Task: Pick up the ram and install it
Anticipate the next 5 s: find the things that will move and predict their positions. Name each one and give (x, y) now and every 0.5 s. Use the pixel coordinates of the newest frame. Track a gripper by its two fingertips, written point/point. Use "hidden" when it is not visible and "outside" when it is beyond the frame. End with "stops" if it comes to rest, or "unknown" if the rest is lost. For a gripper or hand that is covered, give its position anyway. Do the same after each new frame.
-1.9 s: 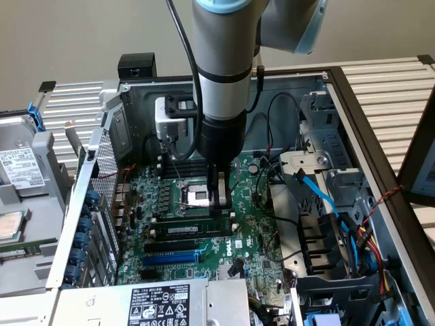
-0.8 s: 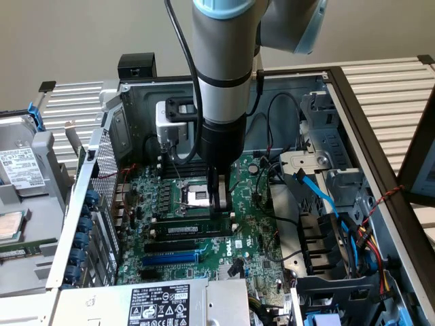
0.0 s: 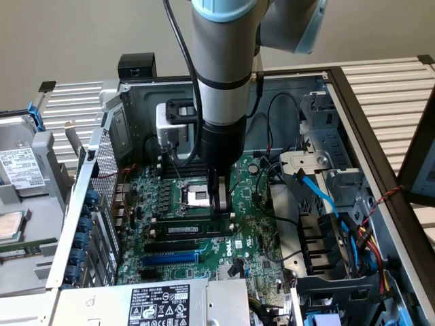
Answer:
black robot gripper: (215, 221)/(215, 219) (211, 219)/(211, 216) (204, 218)/(204, 215) (192, 219)/(192, 216) (180, 220)/(180, 217) (175, 221)/(175, 218) (175, 222)/(175, 219) stops

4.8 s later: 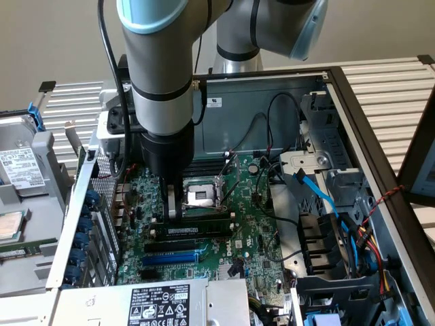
black robot gripper: (175, 225)/(175, 222) (175, 225)/(175, 222) (175, 225)/(175, 223) (176, 224)/(176, 222) (179, 223)/(179, 220) (182, 221)/(182, 218) (184, 219)/(184, 217) (186, 218)/(186, 215) stops

